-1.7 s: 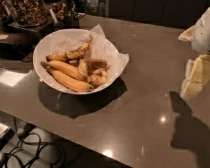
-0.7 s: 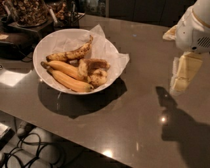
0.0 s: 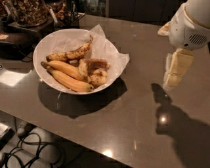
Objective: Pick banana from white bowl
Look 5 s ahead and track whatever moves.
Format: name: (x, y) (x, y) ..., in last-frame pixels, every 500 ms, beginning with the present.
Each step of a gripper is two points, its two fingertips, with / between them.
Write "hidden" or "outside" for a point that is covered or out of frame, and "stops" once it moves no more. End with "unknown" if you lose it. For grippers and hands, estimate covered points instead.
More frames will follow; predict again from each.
robot gripper: (168, 88)/(159, 33) (157, 83)/(148, 30) (153, 81)/(143, 28) (144, 78)/(130, 28) (141, 77)/(125, 28) (136, 75)/(121, 26) (129, 72)/(113, 26) (123, 71)/(108, 32) (119, 71)/(106, 36) (117, 71)/(104, 39) (114, 68)/(103, 45)

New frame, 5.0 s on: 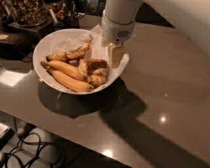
robot gripper: (114, 68)/(103, 45) (112, 68)/(101, 45) (110, 68)/(98, 45) (108, 68)/(95, 45) (105, 69)/(92, 47) (104, 72)/(91, 50) (103, 74)/(91, 54) (101, 74)/(91, 58) (100, 71)/(93, 60) (99, 70)/(95, 61) (101, 70)/(98, 62)

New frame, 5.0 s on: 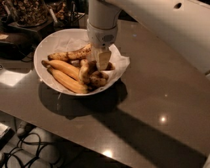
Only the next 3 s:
bruised brown banana: (94, 69) (89, 64) (85, 61) (77, 57) (71, 58) (67, 62) (64, 71)
robot gripper: (101, 70)/(98, 62) (97, 65)/(94, 58) (94, 62)/(90, 55) (87, 59)/(84, 52) (82, 60)/(80, 53) (79, 64)/(77, 56) (77, 73)/(75, 64)

